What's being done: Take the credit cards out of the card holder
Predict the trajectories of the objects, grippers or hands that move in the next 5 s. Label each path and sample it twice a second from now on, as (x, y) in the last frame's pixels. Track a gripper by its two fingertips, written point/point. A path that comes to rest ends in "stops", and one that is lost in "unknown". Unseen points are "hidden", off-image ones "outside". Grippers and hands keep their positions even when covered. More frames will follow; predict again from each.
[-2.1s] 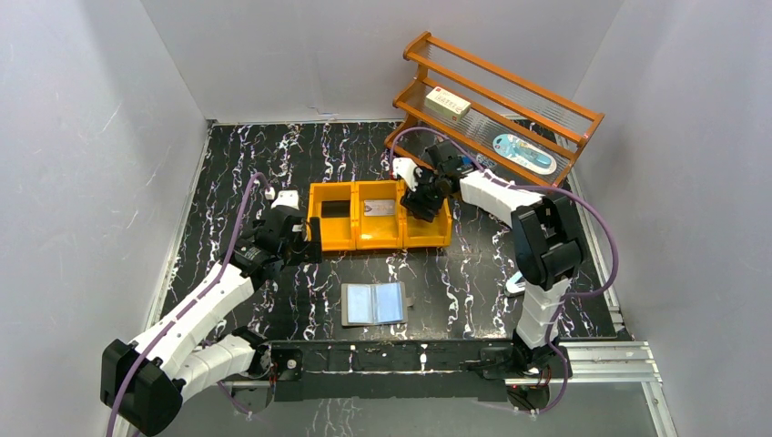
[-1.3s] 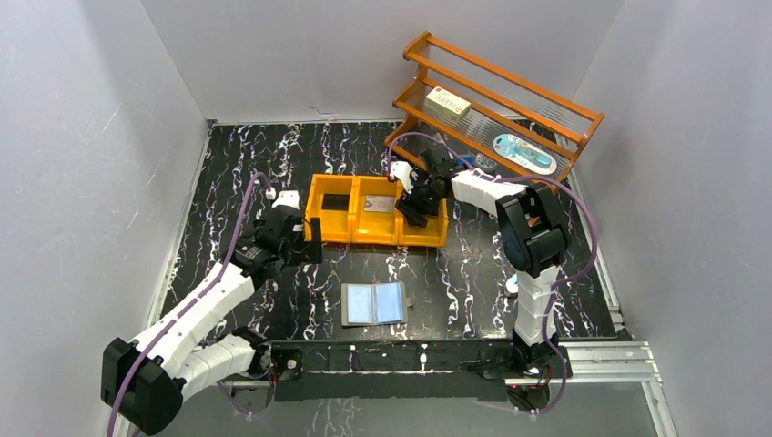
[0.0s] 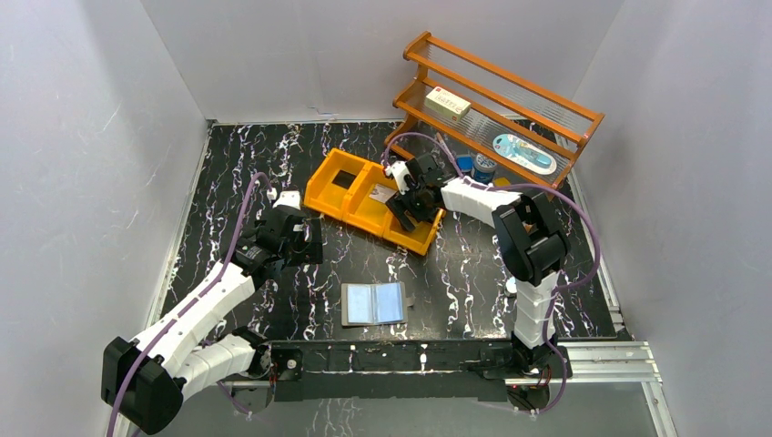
second black credit card: (344, 179) (346, 174) (346, 174) (348, 171) (351, 167) (355, 168) (359, 170) stops
robot's left gripper: (278, 251)/(317, 250) (278, 251)/(317, 250) (279, 251)/(317, 250) (279, 251)/(317, 250) (281, 252)/(318, 251) (287, 250)/(324, 250) (288, 250)/(325, 250) (288, 250)/(325, 250) (289, 250)/(326, 251) (289, 250)/(326, 250) (296, 253)/(332, 254)
robot's right gripper: (404, 228)/(423, 211) (405, 226)/(425, 209) (406, 221)/(419, 210) (404, 222)/(427, 205) (401, 227)/(423, 212) (396, 230)/(415, 218) (394, 246)/(415, 233) (411, 239)/(435, 226) (393, 250)/(408, 239) (381, 243)/(400, 231) (421, 204)/(446, 198)

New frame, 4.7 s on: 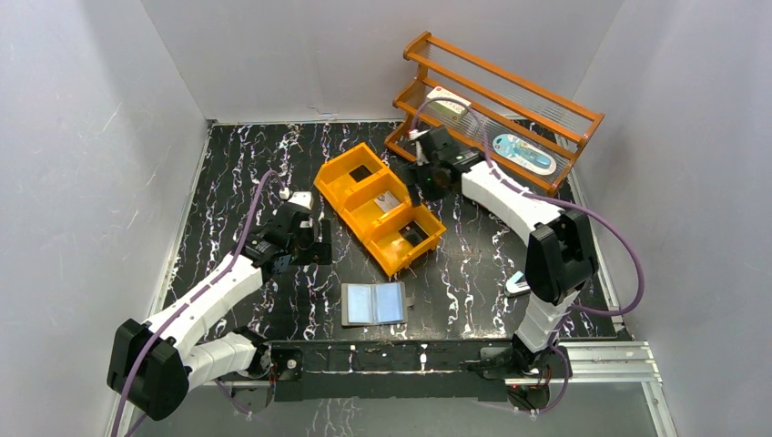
orange three-compartment bin: (379, 208) (377, 208) (371, 212) (378, 209) (384, 207) (384, 207) (400, 200) (404, 197) stops
black credit card: (413, 234) (411, 235) (404, 240) (412, 236) (419, 233) (419, 232) (432, 226) stops
silver credit card: (386, 202) (385, 202) (380, 206) (386, 203) (391, 202) (391, 202) (400, 198) (404, 194) stops
second black credit card: (359, 173) (359, 173) (358, 175) (362, 174) (364, 173) (364, 173) (369, 171) (372, 170) stops
robot's left gripper: (292, 252)/(328, 252) (306, 253)/(341, 254) (312, 252)/(346, 250) (363, 256)/(385, 250) (363, 252)/(387, 247) (351, 256)/(376, 250) (381, 251)/(402, 244) (365, 251)/(390, 246) (359, 250)/(384, 246) stops
robot's right gripper: (413, 204)/(438, 196) (395, 230)/(416, 224) (399, 220)/(424, 215) (408, 225)/(433, 222) (416, 220)/(442, 216) (410, 212)/(438, 205) (414, 213)/(442, 207) (424, 221)/(448, 215) (424, 226)/(447, 215) stops

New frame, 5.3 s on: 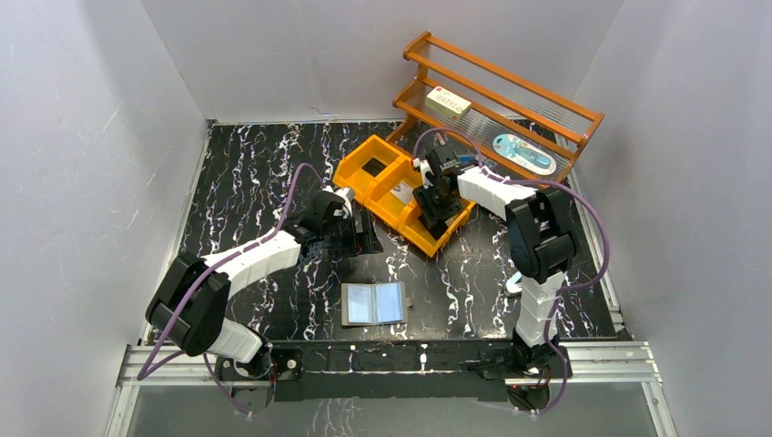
black credit card: (434, 225) (433, 225) (433, 225) (433, 225) (434, 222) (435, 220) (433, 221) (428, 223) (422, 227) (419, 231) (419, 233)
robot's left gripper: (356, 253)/(382, 249) (356, 253)/(382, 249) (356, 253)/(382, 249) (356, 253)/(382, 249) (356, 253)/(382, 249) (356, 253)/(382, 249) (357, 249)/(383, 246) (357, 250)/(383, 246) (365, 241)/(391, 235) (382, 235)/(403, 226) (392, 227)/(405, 221)
robot's right gripper: (428, 226)/(443, 219) (425, 221)/(445, 213) (425, 230)/(447, 219) (427, 231)/(443, 223) (428, 227)/(444, 220) (427, 220)/(443, 213) (423, 221)/(439, 215) (419, 227)/(434, 222) (414, 232)/(428, 229) stops

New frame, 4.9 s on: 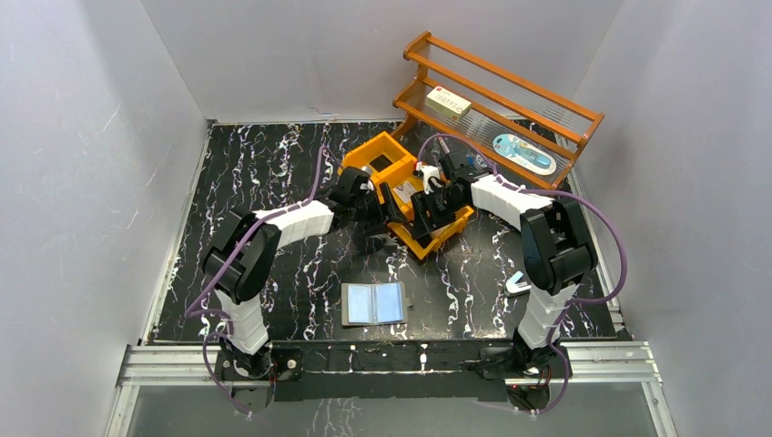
black credit card: (419, 233) (419, 234) (420, 235) (421, 235) (421, 235) (408, 239) (407, 225) stops
robot's left gripper: (387, 230)/(406, 220) (395, 233)/(406, 229) (396, 235)/(409, 231) (405, 232)/(410, 229) (409, 229)/(410, 228) (403, 230)/(404, 229) (398, 214)/(399, 213) (397, 210)/(398, 210) (402, 208)/(403, 207) stops
robot's right gripper: (414, 236)/(426, 231) (413, 237)/(425, 232) (413, 238)/(425, 232) (413, 238)/(425, 232) (412, 239)/(426, 232) (414, 222)/(430, 219) (414, 208)/(428, 204) (411, 214)/(420, 212) (412, 213)/(413, 213) stops

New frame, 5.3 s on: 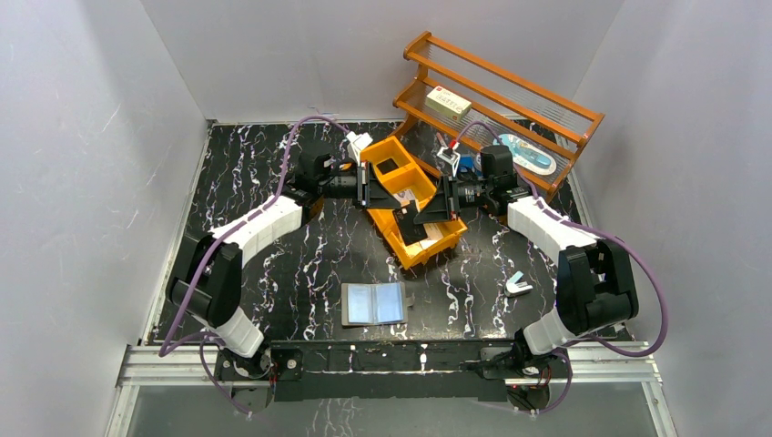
black credit card: (409, 223) (410, 223) (414, 231) (426, 217) (432, 205) (434, 202) (433, 198) (415, 175) (388, 148) (382, 152) (382, 160)
gold card with black stripe: (409, 220) (408, 216) (398, 208) (400, 218) (413, 228) (422, 229) (421, 230) (417, 230) (418, 229) (420, 231) (422, 235)
robot's left gripper: (401, 205)/(402, 205) (400, 202)/(401, 202) (389, 193)/(389, 193) (389, 205)/(390, 205) (406, 216)/(407, 216) (414, 220)/(416, 218) (398, 219)/(411, 213) (334, 195)/(351, 186) (318, 210)/(336, 201) stops
robot's right gripper: (413, 219)/(414, 219) (414, 220)/(415, 219) (418, 226)/(418, 226) (432, 211)/(432, 211) (438, 199)/(438, 199) (438, 198)/(438, 198) (438, 194)/(438, 194) (419, 167)/(419, 167) (389, 142)/(389, 142) (383, 149)/(383, 149) (380, 159)/(380, 159)

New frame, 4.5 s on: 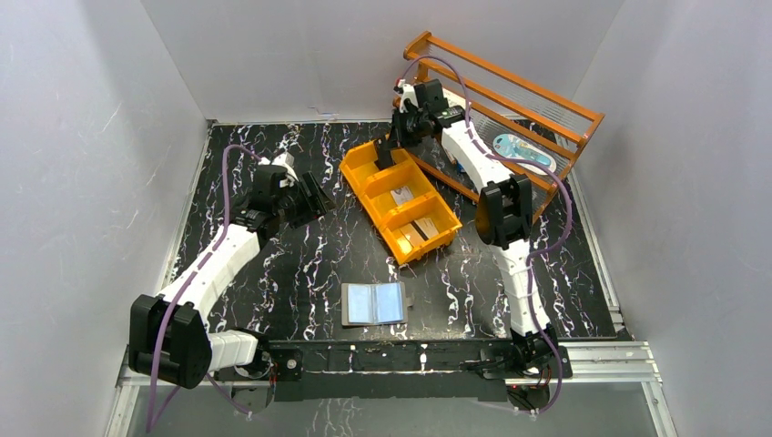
orange three-compartment bin: (401, 202) (403, 205) (403, 205) (403, 205) (401, 203) (390, 198) stops
black credit card: (382, 152) (382, 159) hidden hidden hidden (346, 185) stops
gold card with black stripe: (420, 231) (422, 235) (422, 235) (422, 235) (420, 234) (422, 223) (427, 214) stops
second black credit card: (384, 163) (384, 166) (383, 167) (383, 168) hidden (346, 185) stops
robot's left gripper: (316, 214)/(335, 205) (317, 215)/(336, 206) (318, 216)/(337, 207) (315, 228)/(335, 217) (306, 232)/(329, 219) (304, 234)/(328, 221) (306, 254)/(329, 241) (307, 262)/(329, 248) (283, 267)/(305, 247) stops
robot's right gripper: (385, 149)/(385, 149) (379, 159)/(379, 159) (383, 161)/(393, 158) (358, 166)/(375, 159) (378, 175)/(407, 179) (376, 173)/(398, 180) (358, 187)/(373, 186) (354, 189)/(380, 186) (351, 265)/(379, 260) (347, 300)/(373, 294) (352, 300)/(371, 297)

